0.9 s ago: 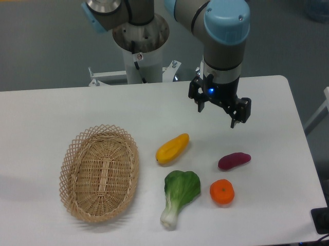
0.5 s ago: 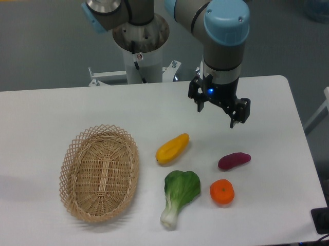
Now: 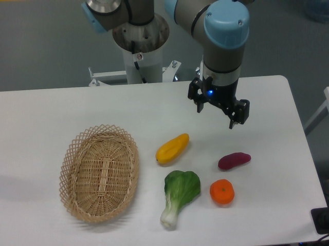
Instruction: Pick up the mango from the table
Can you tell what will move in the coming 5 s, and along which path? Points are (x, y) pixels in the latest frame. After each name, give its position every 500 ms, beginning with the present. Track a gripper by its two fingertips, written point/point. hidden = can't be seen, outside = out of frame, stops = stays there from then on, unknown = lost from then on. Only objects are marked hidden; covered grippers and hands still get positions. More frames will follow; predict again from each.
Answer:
yellow mango: (172, 149) (172, 149) (172, 149) (172, 149) (172, 149) (172, 149) (172, 150) (173, 150) (176, 151) (194, 147) (218, 138)
gripper: (231, 126)/(202, 111) (226, 129)/(198, 114) (215, 136)/(189, 122) (199, 142)/(176, 127) (191, 151)/(171, 135) (188, 150)/(168, 133) (184, 148)/(172, 138) (183, 148)/(174, 141) (185, 148)/(176, 141) (206, 147)/(196, 140) (233, 134)/(222, 126)

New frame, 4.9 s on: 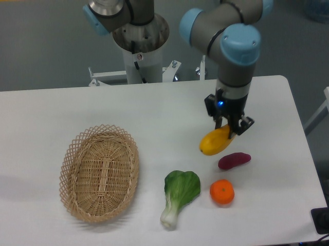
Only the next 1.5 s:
yellow mango: (217, 140) (228, 124) (236, 111) (236, 111)
gripper: (230, 136)/(220, 129) (246, 112)/(236, 104) (250, 108)/(239, 100) (250, 108)/(239, 100)

